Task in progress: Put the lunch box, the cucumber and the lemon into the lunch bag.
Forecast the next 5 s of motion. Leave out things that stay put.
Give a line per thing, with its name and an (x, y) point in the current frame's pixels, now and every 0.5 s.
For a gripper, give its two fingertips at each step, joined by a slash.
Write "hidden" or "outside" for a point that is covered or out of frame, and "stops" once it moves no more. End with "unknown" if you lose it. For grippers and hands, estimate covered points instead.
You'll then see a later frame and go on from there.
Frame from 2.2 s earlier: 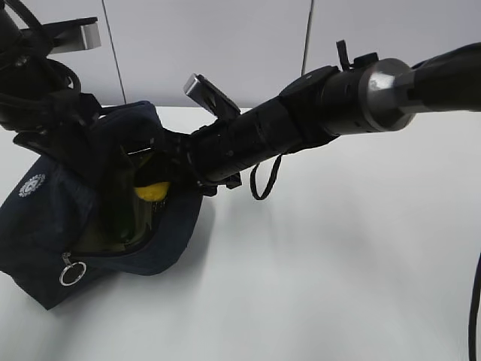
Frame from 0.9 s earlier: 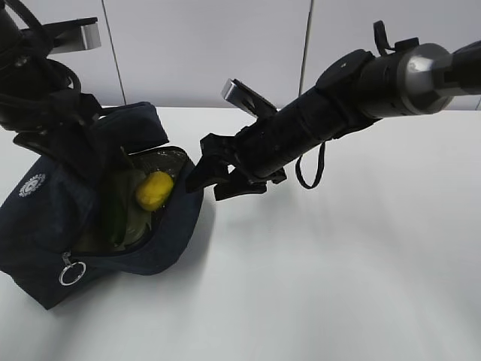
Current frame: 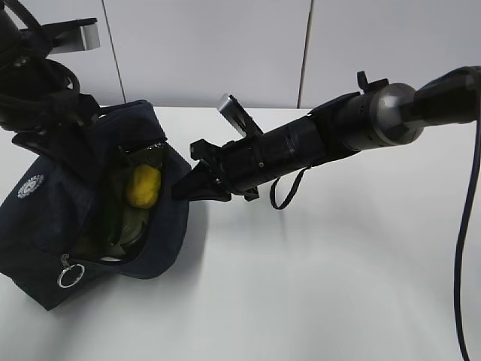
navy lunch bag: (93, 207) (126, 201) (176, 189) (207, 175) (230, 187) (231, 189) (229, 189) (227, 190) stops
yellow lemon: (144, 186) (151, 180) (174, 172) (194, 158) (215, 169) (216, 173) (217, 175) (219, 178) stops
pale green lunch box: (114, 214) (138, 208) (179, 196) (210, 179) (234, 187) (235, 188) hidden hidden hidden hidden hidden
robot's left gripper: (95, 175)/(96, 176) (99, 175)/(100, 175) (144, 157)/(144, 157) (183, 150)/(184, 150) (204, 167)/(205, 167) (208, 174)/(209, 174) (195, 178)/(214, 175) (183, 172)/(207, 170) (154, 122)/(178, 123) (110, 40)/(137, 44) outside
robot's right gripper: (178, 192)/(179, 193) (183, 168)/(183, 168) (229, 127)/(229, 127) (249, 101)/(249, 101) (275, 118)/(276, 118) (276, 118)/(276, 119) (255, 109)/(275, 115) (250, 76)/(271, 83) outside outside outside

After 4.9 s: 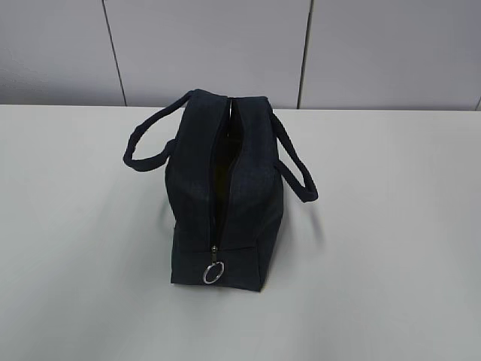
navy lunch bag: (224, 190) (224, 190) (224, 190) (224, 190) (224, 190) (224, 190) (224, 190) (229, 190) (231, 189) (234, 188) (240, 185)
yellow lemon: (219, 180) (219, 180) (219, 180) (219, 180) (219, 180) (219, 180) (219, 181) (223, 181) (226, 180) (228, 179) (237, 175)
robot's left gripper: outside outside outside outside (39, 55)/(65, 64) outside/(2, 36) outside stops
robot's right gripper: outside outside (453, 97)/(474, 98) (378, 155)/(399, 150) (263, 232)/(286, 219) (211, 280)/(239, 274) (192, 266)/(218, 268) (199, 263)/(224, 268) (208, 262)/(221, 264) (207, 261)/(222, 265) (211, 257)/(232, 264)

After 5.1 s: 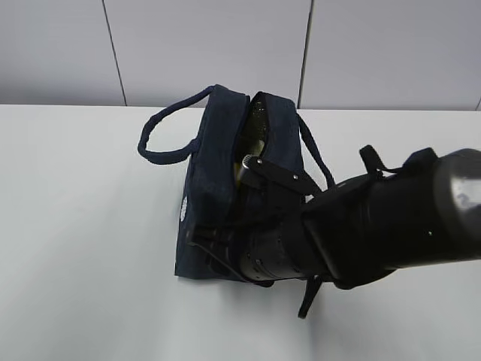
navy lunch bag: (241, 185) (236, 179) (225, 179) (213, 181) (204, 185) (202, 190) (200, 194) (198, 195) (191, 198) stops
yellow lemon: (239, 174) (233, 171) (222, 166) (211, 167) hidden hidden (197, 180) hidden hidden hidden hidden
robot's left gripper: outside outside outside outside outside outside outside outside/(12, 132) outside/(23, 151) stops
robot's right gripper: (210, 258)/(232, 265) (212, 252)/(216, 253) (209, 256)/(209, 256) (179, 283)/(179, 283) (161, 283)/(161, 283) (161, 269)/(161, 269) (165, 238)/(165, 238) (181, 200)/(181, 200) (175, 194)/(175, 194) (174, 230)/(175, 229) (173, 293)/(202, 286)

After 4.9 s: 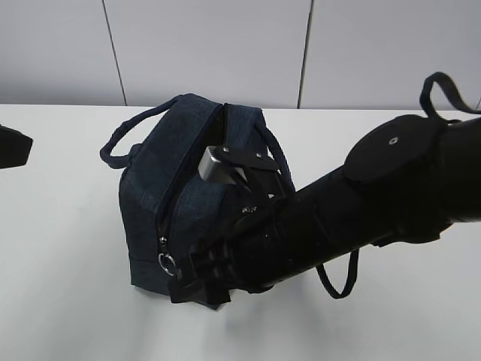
navy lunch bag: (191, 198) (191, 198) (190, 197) (188, 196) (185, 194) (183, 192) (183, 192) (184, 193) stops
robot's left gripper: outside/(24, 150) outside/(24, 151) outside/(24, 154) outside/(23, 155) outside/(21, 162) outside/(21, 165) outside/(21, 165) outside/(21, 165) (1, 148)/(26, 161) (38, 177)/(62, 187) (85, 193)/(107, 203)
robot's right gripper: (174, 289)/(202, 282) (157, 276)/(185, 273) (154, 253)/(178, 253) (144, 259)/(160, 258) (148, 269)/(164, 268) (142, 248)/(156, 248) (148, 248)/(148, 248) (135, 245)/(135, 245) (131, 219)/(131, 219) (150, 187)/(150, 187) (173, 177)/(173, 177)

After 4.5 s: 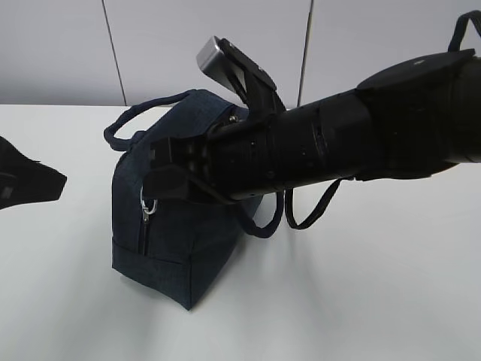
navy lunch bag: (184, 196) (183, 196) (181, 197) (180, 197) (178, 195) (177, 193) (176, 187) stops
robot's left gripper: (36, 177)/(61, 187) (84, 193)/(106, 203) (88, 190)/(110, 200) (53, 146)/(76, 157) (42, 148)/(65, 161) (41, 154)/(64, 168) (38, 155)/(60, 170) (51, 181)/(73, 192) (69, 141)/(91, 146) (118, 101)/(135, 105) (137, 122)/(154, 123)
robot's right gripper: (149, 187)/(149, 187) (173, 177)/(173, 177) (163, 215)/(163, 215) (147, 251)/(168, 251) (129, 250)/(152, 250) (142, 234)/(165, 234) (136, 223)/(159, 224) (134, 205)/(157, 206) (159, 218)/(180, 217) (148, 235)/(170, 233) (146, 244)/(167, 243)

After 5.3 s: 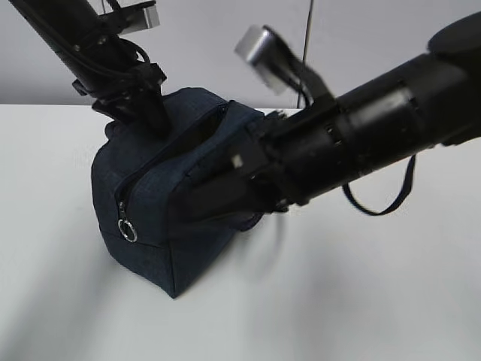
navy lunch bag: (177, 188) (205, 184) (230, 167) (250, 158) (258, 167) (253, 167) (243, 165) (237, 165) (245, 167) (266, 173) (288, 179)
pale green lunch box: hidden hidden hidden hidden (276, 183) (267, 178) (254, 174) (248, 172) (255, 174) (272, 178) (289, 182)
robot's left gripper: (156, 135)/(171, 135) (196, 130)/(196, 130) (244, 101)/(244, 101) (270, 55)/(270, 55) (278, 92)/(278, 92) (263, 98)/(263, 98) (237, 97)/(238, 97) (229, 99)/(229, 99) (229, 100)/(229, 100) (268, 112)/(268, 112) (268, 130)/(270, 128)
robot's right gripper: (179, 211)/(195, 211) (269, 95)/(281, 100) (271, 95)/(283, 100) (301, 138)/(314, 137) (324, 153)/(339, 148) (319, 164)/(334, 160) (311, 175)/(335, 176) (287, 148)/(302, 165) (277, 132)/(278, 133) (307, 122)/(307, 122) (304, 126)/(316, 130)

